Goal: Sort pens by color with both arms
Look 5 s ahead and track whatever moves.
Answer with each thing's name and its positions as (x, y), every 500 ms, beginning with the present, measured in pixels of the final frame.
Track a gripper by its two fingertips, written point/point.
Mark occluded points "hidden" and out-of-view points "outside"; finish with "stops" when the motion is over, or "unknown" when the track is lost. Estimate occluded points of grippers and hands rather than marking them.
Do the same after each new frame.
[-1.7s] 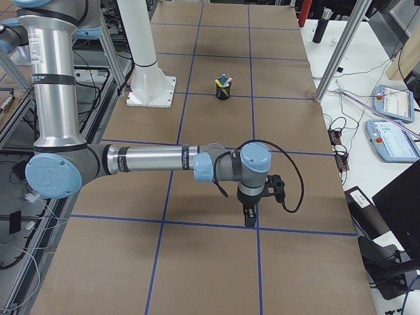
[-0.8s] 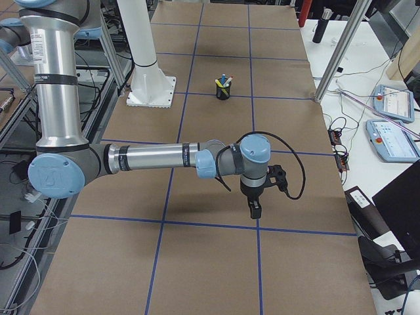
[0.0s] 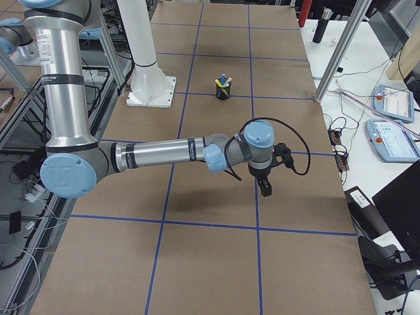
robot's left gripper: outside outside outside outside/(255, 4) stops
robot's right gripper: (255, 174)/(263, 194) (258, 134)/(267, 151) (252, 96)/(257, 112) (240, 76)/(242, 90) (228, 68)/(228, 79) (230, 61)/(229, 68) (228, 64)/(227, 68) (225, 72)/(225, 74) (225, 75)/(225, 77) stops

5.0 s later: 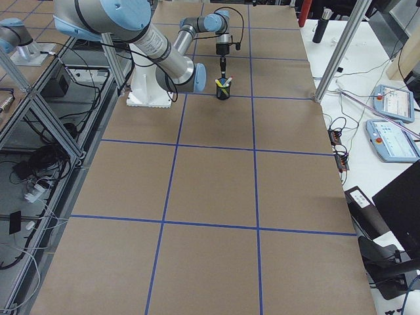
blue marker: (222, 85) (222, 82) (225, 75) (229, 64) (248, 76) (268, 90) (287, 104) (285, 115) (282, 121) stops
robot's right gripper: (223, 77)/(223, 78) (223, 76)/(223, 77) (223, 69)/(223, 70) (230, 54)/(230, 54) (244, 57)/(245, 58) (265, 80)/(265, 81) (284, 96)/(285, 97) (286, 106)/(287, 108) (281, 107)/(282, 110) (279, 103)/(281, 110) (273, 98)/(273, 110)

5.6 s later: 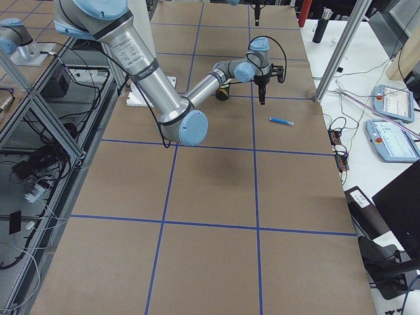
robot's left gripper: (257, 23)/(256, 26) (253, 38)/(255, 43) (247, 51)/(249, 58) (244, 64)/(247, 73) (237, 72)/(238, 79) (233, 75)/(233, 80) (231, 76)/(231, 80) (229, 78)/(230, 81) (228, 77)/(228, 79) (227, 63)/(227, 65) (234, 50)/(234, 52)
robot's right gripper: (263, 92)/(263, 104) (257, 96)/(259, 108) (254, 104)/(257, 116) stops

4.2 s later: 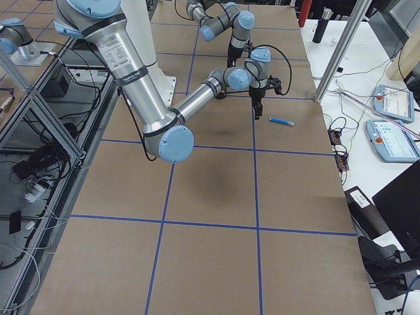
white marker with red cap: hidden hidden hidden (256, 63) (277, 72) (288, 87) (284, 95) (281, 103) (277, 109) (273, 112) (271, 113)
robot's left gripper: (227, 73)/(227, 75) (229, 57)/(229, 59) (238, 50)/(238, 51) (256, 53)/(256, 54) (277, 62)/(277, 62) (286, 78)/(286, 78) (285, 90)/(286, 91) (284, 93)/(285, 94) (282, 93)/(283, 96) (280, 93)/(282, 96) (279, 89)/(280, 93)
robot's right gripper: (253, 106)/(257, 119) (253, 106)/(257, 118) (254, 106)/(257, 118) (253, 107)/(256, 119) (251, 110)/(255, 123) (250, 113)/(254, 127) stops

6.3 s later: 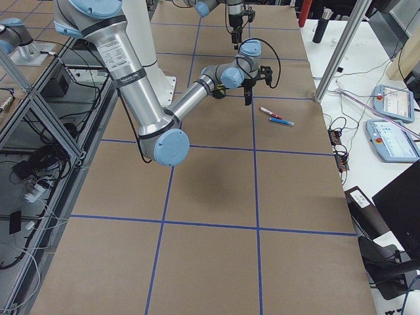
robot's right gripper: (245, 90)/(247, 104) (236, 78)/(235, 92) (228, 75)/(227, 87) (226, 76)/(225, 86) (226, 78)/(226, 87) (225, 81)/(225, 88) (224, 80)/(224, 86) stops

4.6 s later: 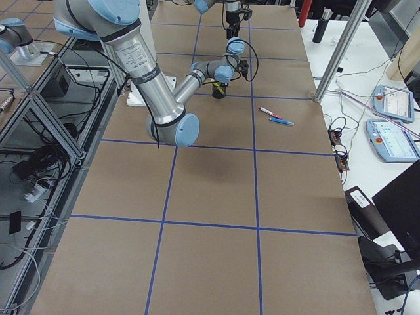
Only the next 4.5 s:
green marker: (220, 85) (220, 85) (221, 83) (222, 77) (231, 73) (246, 69) (265, 76) (274, 84) (272, 91) (272, 96)
robot's right gripper: (222, 82)/(222, 85) (222, 82)/(222, 86) (222, 81)/(222, 84) (222, 74)/(222, 77) (227, 61)/(227, 64) (242, 62)/(242, 65) (264, 71)/(264, 74) (280, 78)/(280, 80) (283, 86)/(282, 88) (280, 85)/(277, 92)

